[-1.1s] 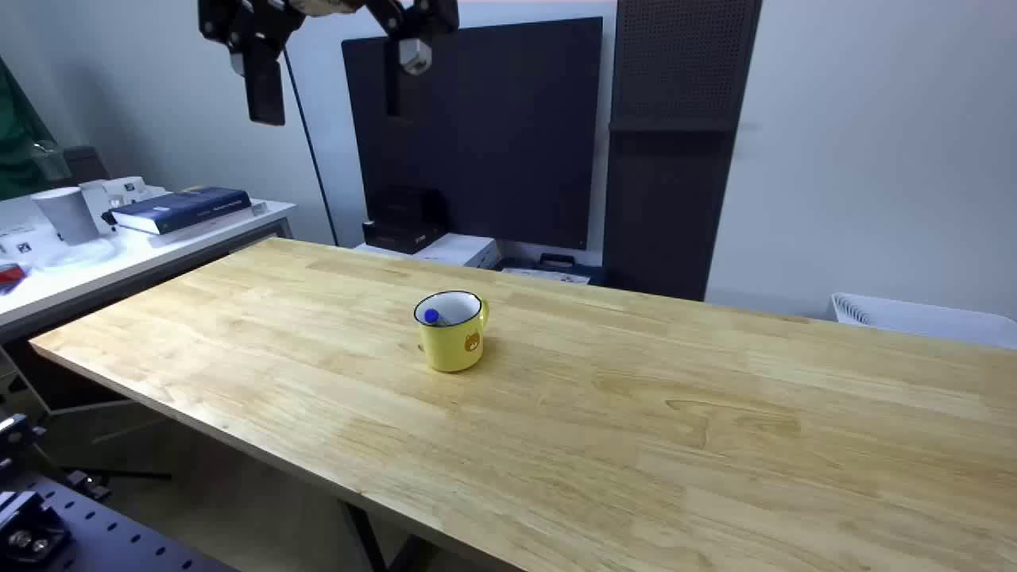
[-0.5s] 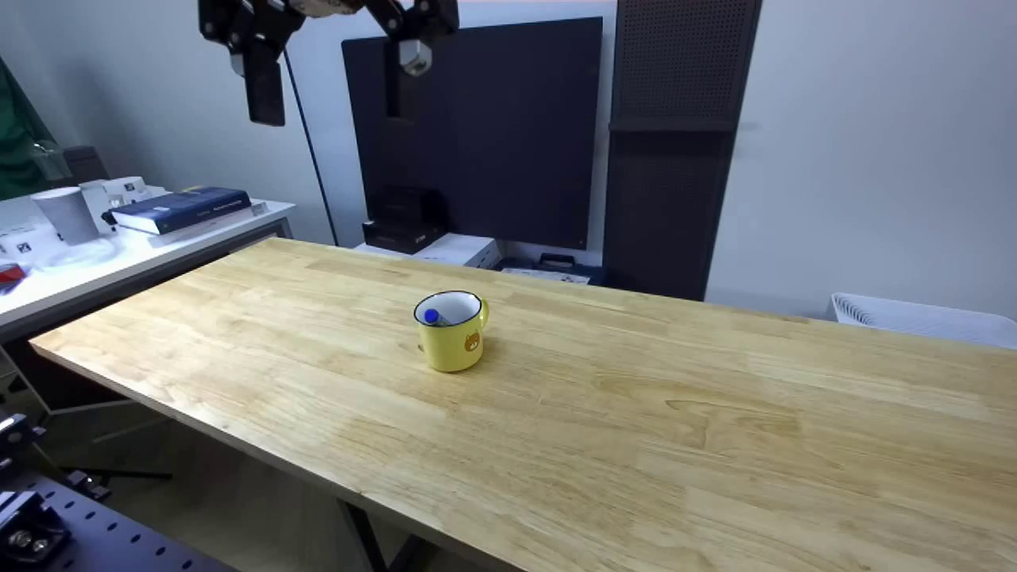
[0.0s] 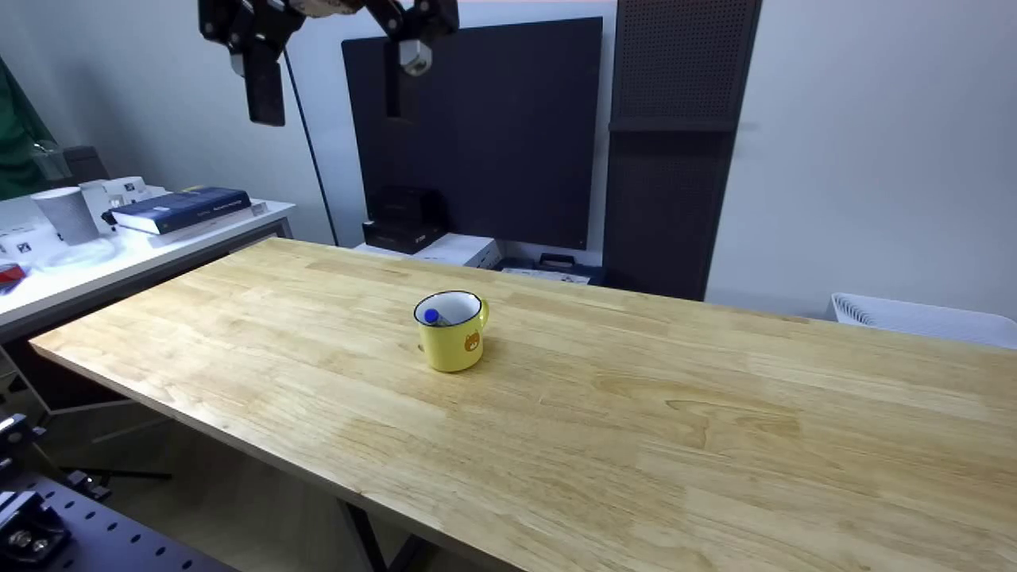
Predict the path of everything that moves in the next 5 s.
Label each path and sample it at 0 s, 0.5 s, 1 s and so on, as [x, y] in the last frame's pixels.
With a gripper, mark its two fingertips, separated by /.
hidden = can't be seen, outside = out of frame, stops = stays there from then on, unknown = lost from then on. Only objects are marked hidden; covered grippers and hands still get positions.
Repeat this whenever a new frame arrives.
blue-capped marker: [445, 332] [445, 332] [445, 332] [445, 332] [445, 332] [445, 332] [445, 332] [448, 332] [450, 331] [424, 291] [396, 244]
gripper: [401, 114]/[279, 119] [474, 139]/[373, 148] [480, 206]/[411, 207] [470, 246]/[408, 244] [467, 272]/[403, 271] [463, 306]/[398, 306] [458, 325]/[407, 325] [451, 314]/[433, 315] [449, 310]/[435, 311] [437, 275]/[423, 277] [392, 206]/[376, 207]

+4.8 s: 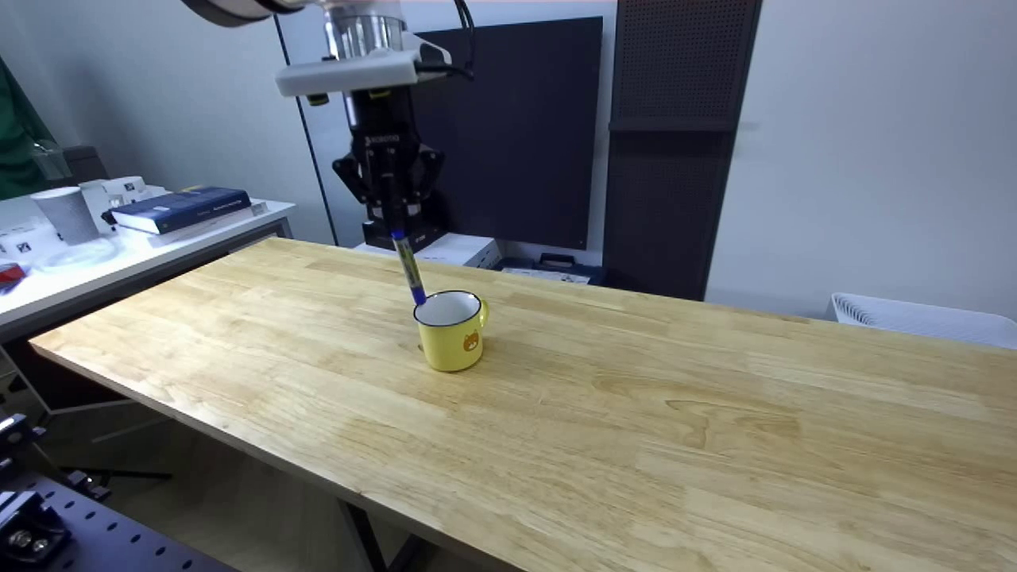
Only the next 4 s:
blue-capped marker: [408, 267] [383, 211] [423, 199] [430, 257] [399, 299] [379, 332] [382, 344] [382, 352] [383, 359]
gripper: [411, 233]/[396, 235] [381, 173]/[365, 175] [422, 169]/[409, 173] [418, 240]/[405, 245] [373, 298]/[360, 302] [370, 323]/[357, 327] [383, 345]/[369, 348] [404, 343]/[368, 347] [402, 336]/[342, 338]

